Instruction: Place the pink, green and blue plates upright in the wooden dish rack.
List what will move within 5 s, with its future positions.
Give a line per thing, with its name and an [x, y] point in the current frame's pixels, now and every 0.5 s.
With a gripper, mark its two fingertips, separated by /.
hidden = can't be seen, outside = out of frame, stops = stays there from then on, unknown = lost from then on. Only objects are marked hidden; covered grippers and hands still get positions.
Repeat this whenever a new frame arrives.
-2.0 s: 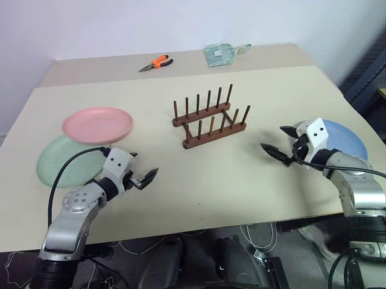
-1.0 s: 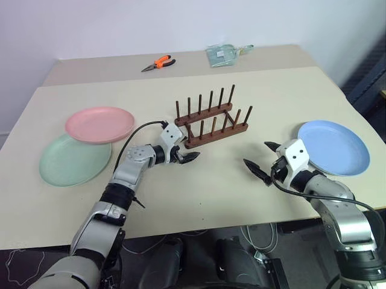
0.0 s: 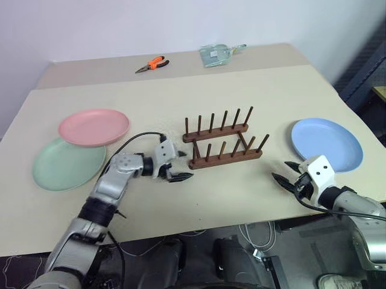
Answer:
wooden dish rack: [224, 143] [229, 140] [226, 127] [223, 126] stops
pink plate: [98, 125] [98, 125] [98, 125] [98, 125] [98, 125] [111, 108] [158, 80] [201, 77] [268, 56] [274, 74] [263, 95]
left gripper: [187, 155]/[194, 175] [200, 170]/[203, 176] [187, 143]/[194, 146] [127, 122]/[149, 125] [82, 132]/[93, 128] [87, 118]/[91, 116] [133, 81]/[136, 79] [177, 65]/[180, 63] [162, 108]/[176, 116] [178, 139]/[193, 153] [186, 145]/[200, 161]
right gripper: [271, 173]/[284, 162] [256, 162]/[259, 160] [247, 148]/[253, 143] [229, 158]/[245, 137] [225, 156]/[239, 135] [230, 152]/[247, 129] [225, 124]/[237, 107] [219, 100]/[222, 100] [258, 81]/[262, 81] [263, 92]/[267, 91] [254, 100]/[278, 93]

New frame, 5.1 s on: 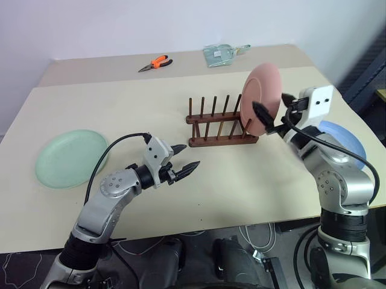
green plate: [73, 159] [73, 158] [75, 155] [105, 136] [173, 95] [201, 81] [217, 85] [233, 90] [232, 99] [230, 101] [230, 101]
left gripper: [187, 146]/[200, 161] [106, 142]/[126, 148] [41, 170]/[52, 165] [82, 154]/[84, 152] [138, 98]/[141, 96] [160, 86]/[167, 86] [165, 111]/[178, 117] [171, 136]/[188, 149] [175, 141]/[193, 156] [176, 140]/[195, 155] [179, 139]/[196, 154]
right gripper: [253, 101]/[281, 93] [242, 88]/[272, 60] [191, 132]/[206, 96] [193, 127]/[204, 101] [196, 110]/[201, 104] [201, 105]/[204, 107] [214, 100]/[218, 101] [227, 95]/[231, 95] [223, 92]/[237, 87] [246, 95]/[277, 83] [306, 119]/[333, 110]

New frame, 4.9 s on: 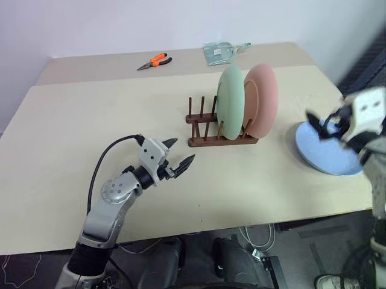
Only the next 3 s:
blue plate: [331, 148] [331, 148] [353, 73] [206, 35] [197, 77] [198, 96] [202, 104]
left gripper: [178, 138]/[195, 154] [182, 140]/[198, 156] [172, 135]/[190, 151] [136, 129]/[157, 139] [149, 138]/[169, 150] [150, 141]/[170, 153] [143, 141]/[163, 153]
right gripper: [306, 111]/[338, 99] [306, 151]/[314, 151] [323, 78]/[329, 76] [211, 0]/[217, 0] [196, 52]/[200, 52] [222, 57]/[236, 52] [270, 43]/[302, 30]

